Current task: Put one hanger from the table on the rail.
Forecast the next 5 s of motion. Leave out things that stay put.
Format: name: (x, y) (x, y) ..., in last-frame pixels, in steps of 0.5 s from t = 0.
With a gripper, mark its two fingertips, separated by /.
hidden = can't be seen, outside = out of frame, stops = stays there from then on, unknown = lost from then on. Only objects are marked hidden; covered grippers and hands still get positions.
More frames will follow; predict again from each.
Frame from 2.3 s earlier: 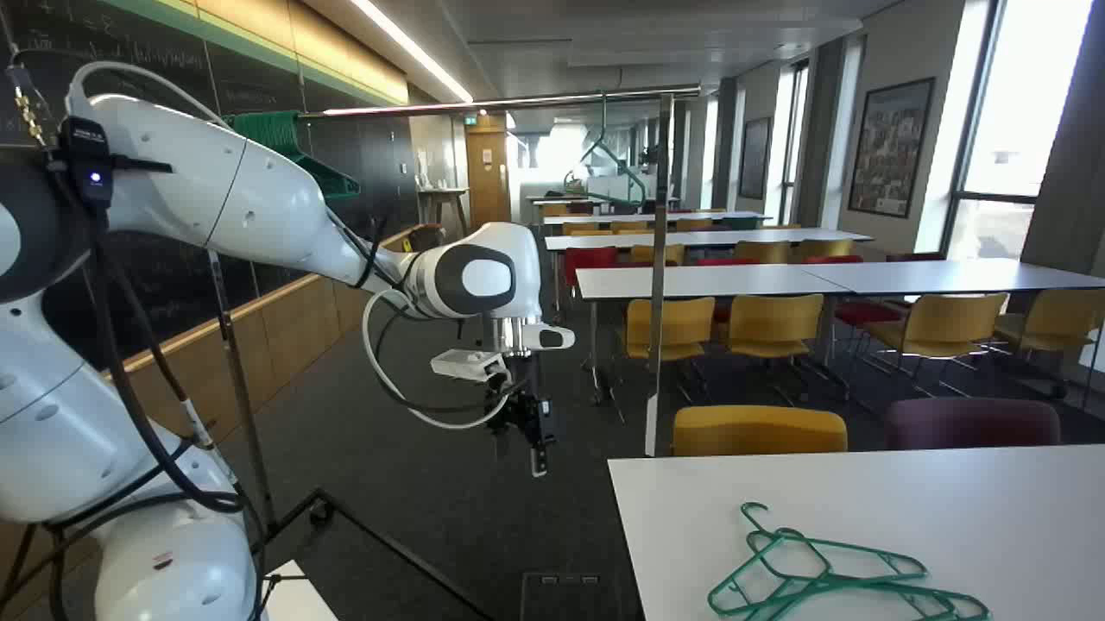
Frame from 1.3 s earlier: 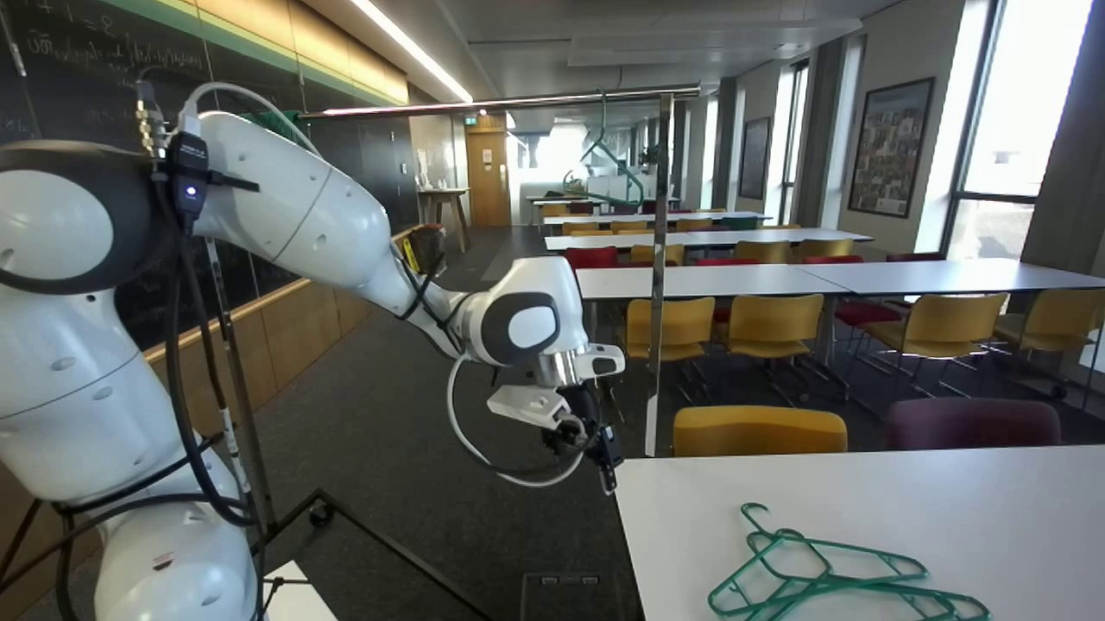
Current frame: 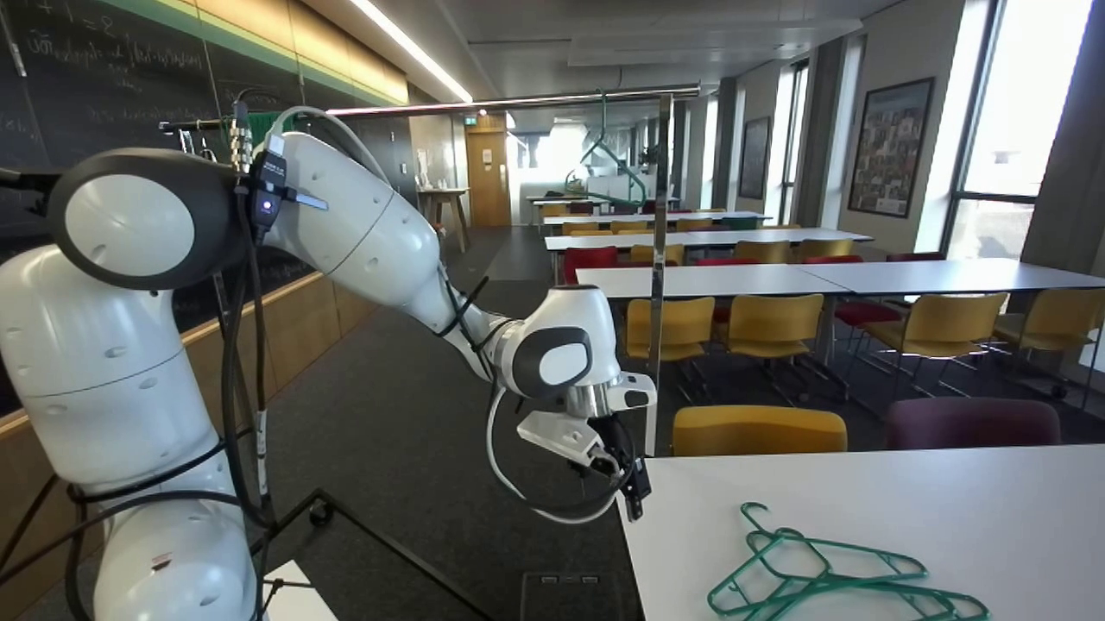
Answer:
gripper: (636, 517)/(594, 496) (663, 515)/(621, 490) (696, 543)/(657, 511) (728, 565)/(686, 533) (726, 568)/(685, 536) (727, 567)/(687, 534) (721, 586)/(685, 550) (732, 597)/(695, 562) (738, 599)/(701, 564) (731, 595)/(711, 576) (720, 592)/(716, 588)

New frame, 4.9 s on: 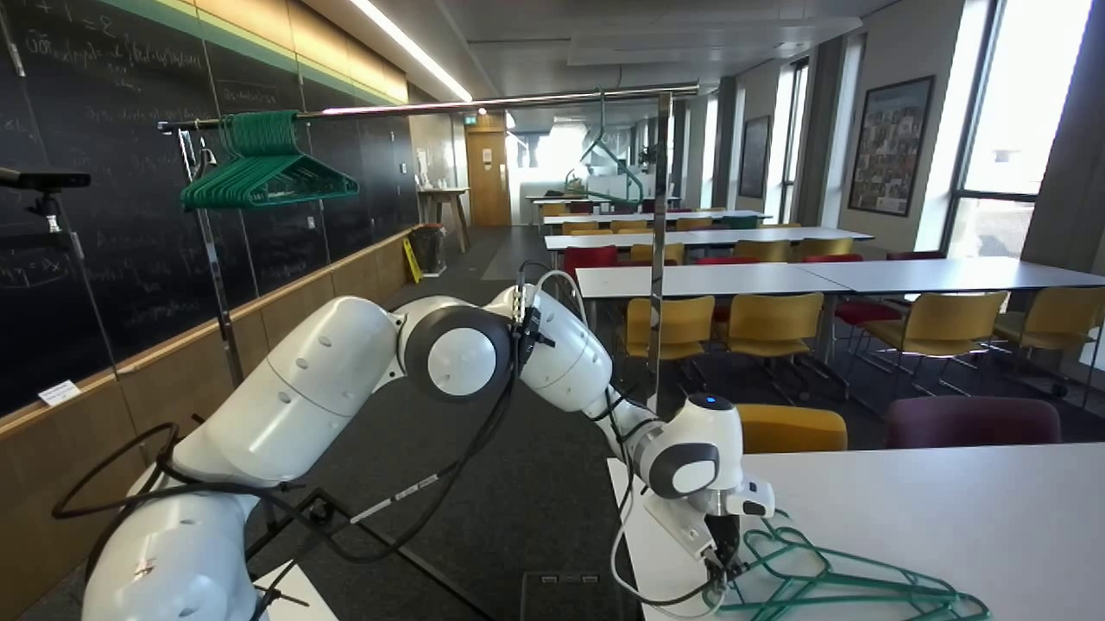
green plastic hanger: (820, 573) (798, 535) (776, 498) (746, 463) (689, 443) (622, 427) (556, 410) (500, 386) (518, 351) (547, 333) (533, 316)
gripper: (721, 592)/(717, 587) (727, 588)/(723, 584) (730, 546)/(725, 543) (671, 497)/(666, 494) (621, 486)/(617, 483) (555, 495)/(550, 492) (498, 474)/(493, 472) (471, 428)/(466, 425) (474, 387)/(470, 384) (501, 360)/(499, 356) (487, 343)/(484, 339)

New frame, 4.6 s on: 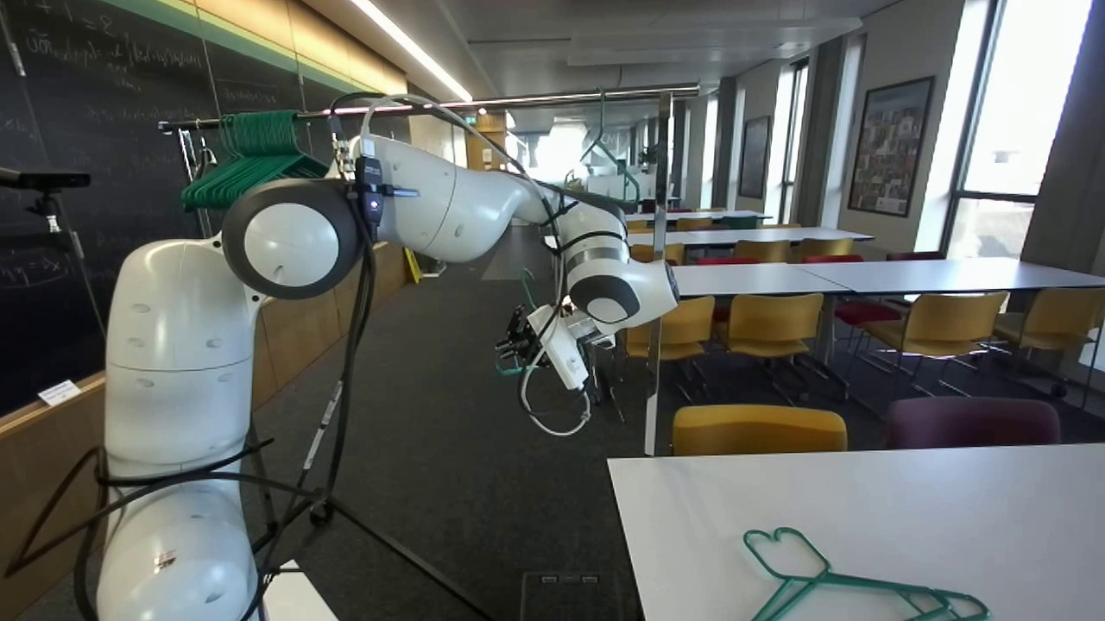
green plastic hanger: (552, 330) (528, 311) (502, 269) (474, 237) (468, 226) (457, 192) (447, 160) (443, 138) (450, 145) (456, 152) (458, 158)
gripper: (500, 356)/(497, 352) (483, 338)/(480, 334) (459, 298)/(456, 295) (429, 269)/(425, 265) (422, 260)/(419, 256) (417, 254)/(414, 250) (396, 178)/(393, 174) (396, 156)/(394, 151) (407, 153)/(405, 148) (413, 164)/(412, 159) (420, 181)/(408, 158)

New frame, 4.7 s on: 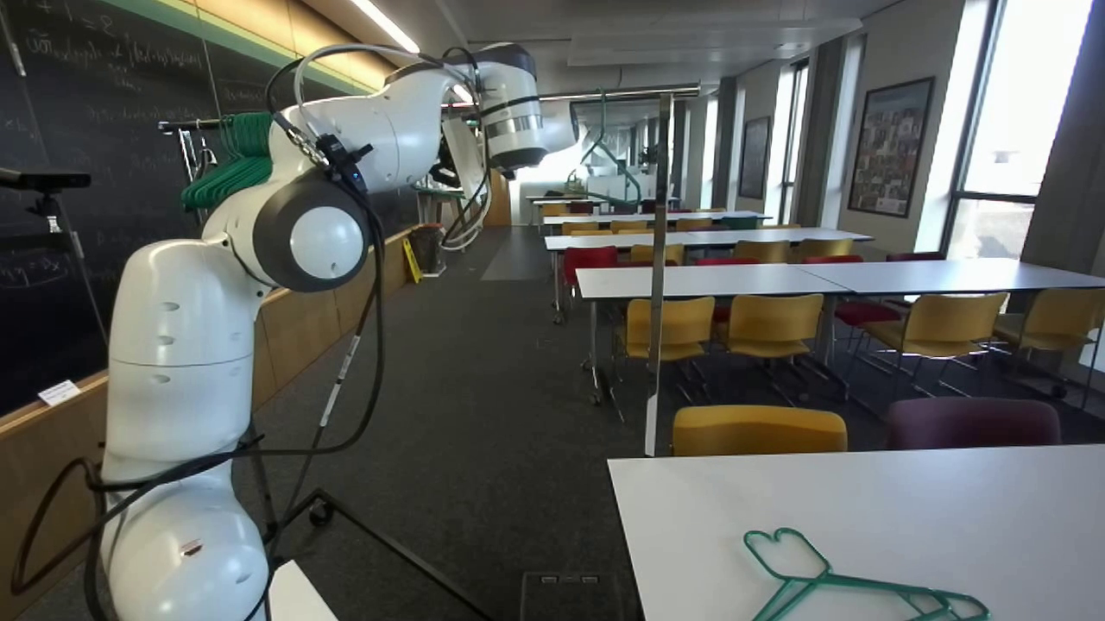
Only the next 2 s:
gripper: (415, 172)/(411, 161) (424, 183)/(402, 153) (423, 183)/(383, 155) (457, 220)/(408, 204) (501, 253)/(452, 248)

